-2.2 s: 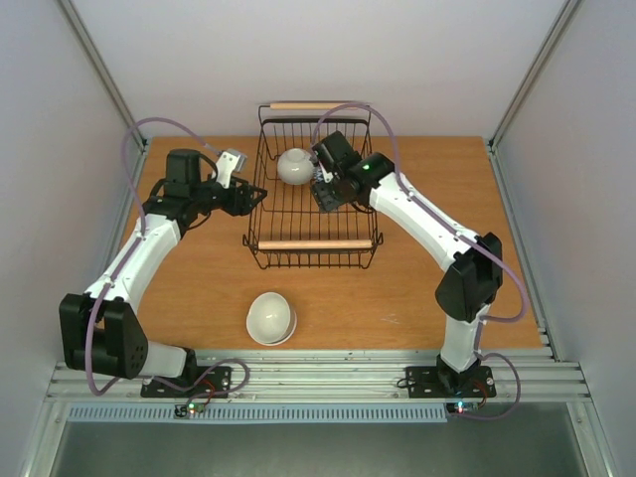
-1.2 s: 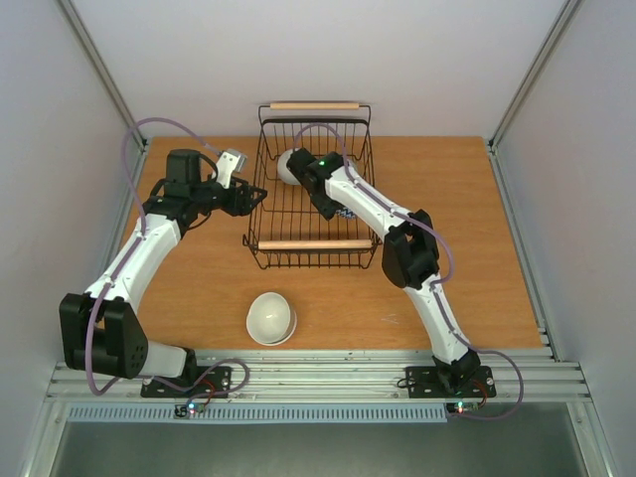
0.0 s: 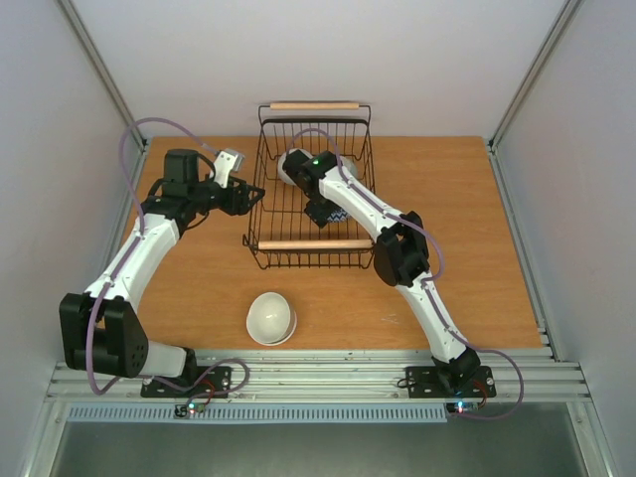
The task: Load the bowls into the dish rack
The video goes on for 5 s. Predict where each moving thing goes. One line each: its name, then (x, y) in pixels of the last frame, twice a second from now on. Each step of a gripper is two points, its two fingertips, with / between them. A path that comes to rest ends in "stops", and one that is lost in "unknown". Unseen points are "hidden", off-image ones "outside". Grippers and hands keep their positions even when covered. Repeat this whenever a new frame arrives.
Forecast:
robot's left gripper: (245, 181)/(263, 190) (245, 180)/(262, 190) (243, 180)/(261, 189) (242, 180)/(260, 188) (241, 179)/(259, 188) (235, 178)/(254, 186) stops
robot's right gripper: (320, 218)/(334, 192) (312, 195)/(332, 169) (281, 247)/(288, 228) (284, 299)/(286, 286) (275, 312)/(278, 301) (269, 312)/(271, 302) (267, 310)/(269, 301) (265, 311)/(267, 302) (267, 307)/(270, 298) (266, 304)/(266, 302) (266, 297)/(266, 297)

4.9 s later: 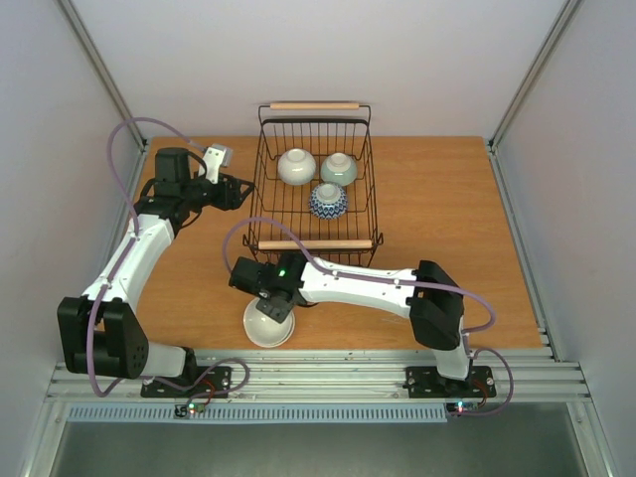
beige bowl with white interior: (267, 322) (283, 256) (295, 194) (287, 181) (284, 181) (272, 189) (265, 195) (267, 201) stops
robot's left gripper: (233, 176)/(252, 183) (232, 175)/(251, 182) (242, 178)/(258, 187) (255, 182)/(266, 193) (246, 178)/(261, 187) (250, 179)/(264, 187) (257, 184)/(258, 185) (261, 192)/(262, 192) stops
robot's right gripper: (265, 299)/(265, 298) (272, 258)/(272, 257) (312, 162)/(312, 161) (290, 160)/(291, 160) (291, 157)/(292, 156) (276, 164)/(277, 163) (260, 173)/(264, 165) (279, 183)/(299, 153) (269, 215)/(279, 184) (267, 216)/(276, 186) (264, 211)/(271, 191)

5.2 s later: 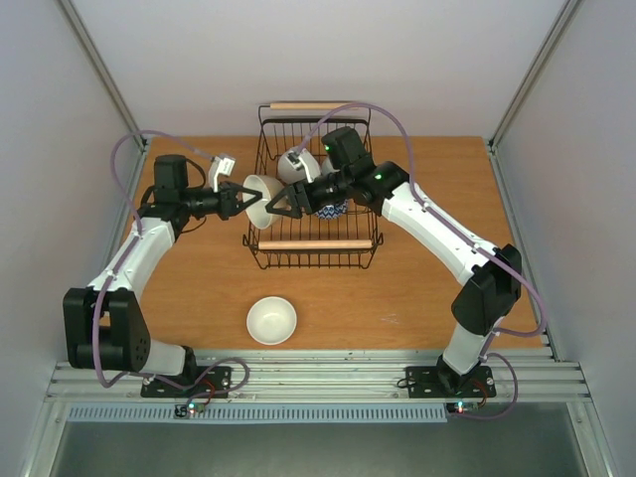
beige bowl with white interior: (264, 201) (289, 178) (292, 189) (288, 204) (286, 203) (284, 201) stops
robot's left gripper: (260, 192)/(261, 193) (243, 182)/(260, 190) (225, 180)/(248, 185) (225, 180)/(247, 185) (225, 180)/(247, 185) (225, 180)/(247, 185) (225, 180)/(247, 185) (250, 159)/(267, 174) (226, 176)/(248, 182) stops
robot's right gripper: (264, 208)/(271, 190) (273, 194)/(288, 174) (274, 210)/(286, 188) (279, 209)/(287, 186) (282, 210)/(289, 187) (281, 210)/(288, 185) (275, 220)/(284, 191) (292, 215)/(306, 186) (283, 264)/(294, 233) (282, 319)/(288, 294) (277, 325)/(282, 309)

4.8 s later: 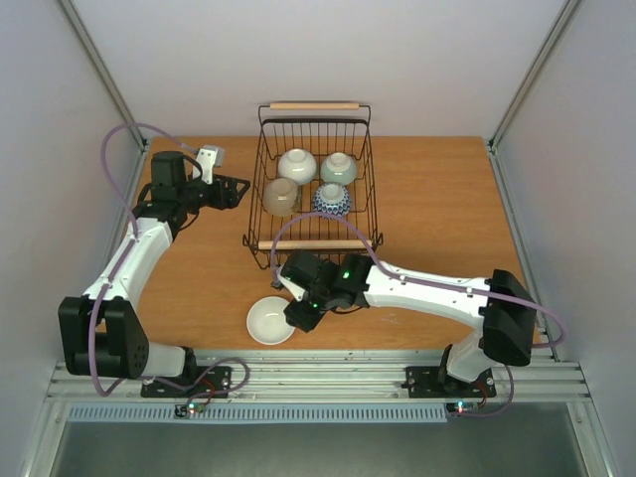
orange bowl with white interior: (271, 320) (271, 320) (272, 320) (271, 334) (277, 330) (282, 280) (284, 220) (278, 180) (272, 180) (256, 186) (253, 192)
robot's left gripper: (226, 176)/(248, 182) (226, 176)/(248, 182) (226, 176)/(248, 182) (226, 176)/(248, 182) (225, 175)/(248, 181) (227, 176)/(249, 183) (236, 177)/(255, 185) (244, 178)/(259, 188) (243, 177)/(259, 187) (247, 180)/(250, 181) (249, 184)/(251, 185)
robot's right gripper: (278, 324)/(283, 305) (276, 324)/(280, 312) (280, 323)/(285, 313) (278, 323)/(278, 322) (279, 316)/(280, 315) (281, 271)/(282, 270) (307, 179)/(308, 178) (289, 160)/(290, 159) (282, 161)/(283, 160) (263, 168)/(264, 167) (260, 192)/(277, 163)

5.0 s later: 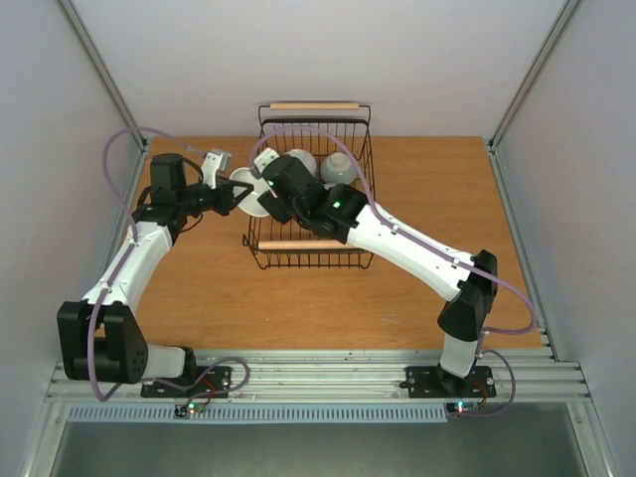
orange bowl with white interior: (252, 192) (260, 199) (261, 208) (258, 206) (261, 202) (274, 191) (318, 178) (312, 203) (304, 221) (301, 225) (300, 227)
robot's left gripper: (249, 183)/(250, 184) (260, 191)/(261, 192) (265, 202)/(266, 203) (264, 200)/(264, 202) (264, 196)/(264, 209) (257, 187)/(266, 200) (247, 182)/(261, 193) (238, 179)/(256, 189) stops
robot's right gripper: (259, 189)/(275, 163) (267, 207)/(285, 169) (261, 221)/(270, 182) (263, 214)/(268, 192) (265, 211)/(270, 187) (265, 196)/(276, 172) (300, 187)/(315, 167) (295, 211)/(307, 191) (287, 228)/(297, 207) (281, 230)/(291, 209) (279, 234)/(289, 213)

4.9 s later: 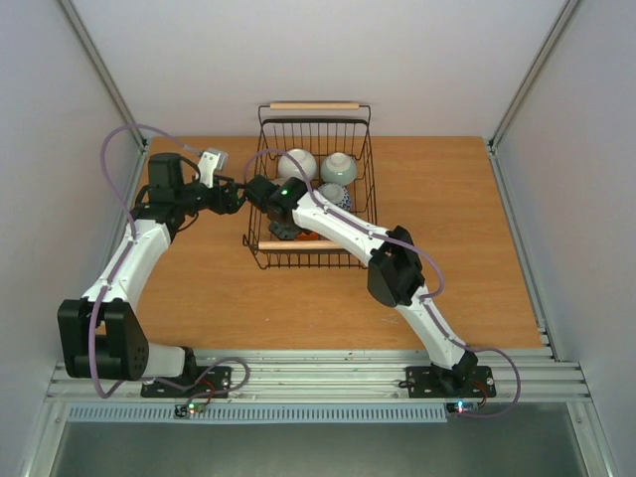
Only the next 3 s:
robot's left gripper: (234, 178)/(253, 187) (234, 178)/(253, 187) (233, 179)/(252, 188) (235, 177)/(254, 187) (232, 161)/(252, 174) (225, 168)/(247, 179) (196, 173)/(223, 177)
robot's right gripper: (280, 233)/(289, 212) (279, 234)/(289, 213) (275, 243)/(287, 216) (276, 239)/(289, 212) (278, 216)/(294, 187) (365, 156)/(401, 137) (391, 183)/(428, 171)

